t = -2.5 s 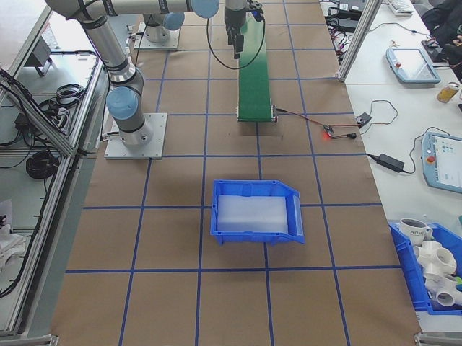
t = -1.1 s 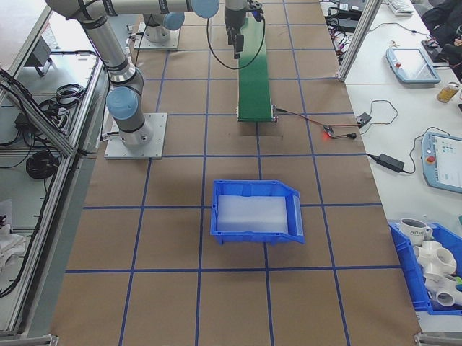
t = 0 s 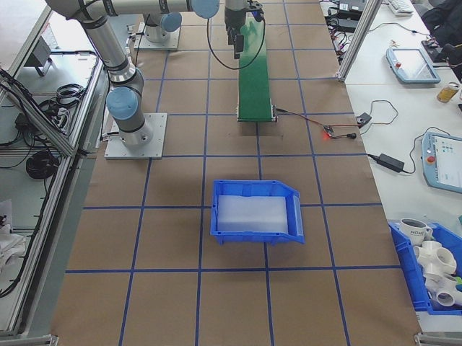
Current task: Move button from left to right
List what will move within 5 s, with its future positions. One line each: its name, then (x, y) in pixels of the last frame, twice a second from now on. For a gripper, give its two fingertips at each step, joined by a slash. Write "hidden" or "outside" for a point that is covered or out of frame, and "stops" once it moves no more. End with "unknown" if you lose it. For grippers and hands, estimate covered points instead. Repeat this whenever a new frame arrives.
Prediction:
green push button: hidden hidden hidden hidden hidden (252, 19) (252, 21) (252, 25) (252, 28) (252, 33) (253, 39)
robot's left gripper: outside outside (256, 2)/(256, 2) (254, 13)/(254, 13) (255, 19)/(255, 19) (254, 20)/(255, 20) (252, 20)/(256, 20) (246, 18)/(261, 21) (247, 16)/(261, 19) (247, 12)/(260, 16) outside
robot's right gripper: (232, 46)/(237, 59) (232, 46)/(237, 60) (232, 47)/(237, 60) (232, 47)/(237, 60) (232, 47)/(237, 60) (232, 47)/(237, 60) (232, 47)/(237, 60) (232, 47)/(237, 60) (232, 47)/(237, 60) (233, 46)/(239, 59) (241, 48)/(246, 61)

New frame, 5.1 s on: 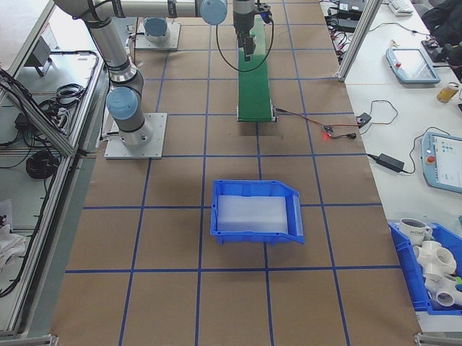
green push button: (253, 40) hidden hidden hidden (254, 66) (254, 72) (254, 79) (255, 85) (261, 96) (267, 106) (270, 126)
robot's right gripper: (242, 49)/(247, 61) (250, 67)/(255, 80) (258, 76)/(264, 89) (261, 74)/(264, 88) (262, 64)/(261, 79) (262, 62)/(260, 78) (260, 71)/(258, 85) (258, 85)/(258, 85) (257, 92)/(257, 92) (270, 102)/(270, 102) (273, 133)/(273, 133)

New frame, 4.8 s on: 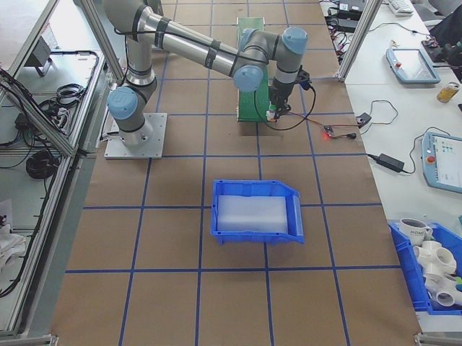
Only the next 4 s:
green push button: (271, 113) (268, 146) (264, 179) (260, 210) stops
robot's right gripper: (274, 117)/(274, 117) (268, 161)/(268, 161) (260, 200)/(267, 208) (254, 202)/(270, 218) (253, 188)/(271, 204) (246, 134)/(260, 151) (242, 77)/(251, 93) (241, 46)/(245, 59) (246, 42)/(250, 56)

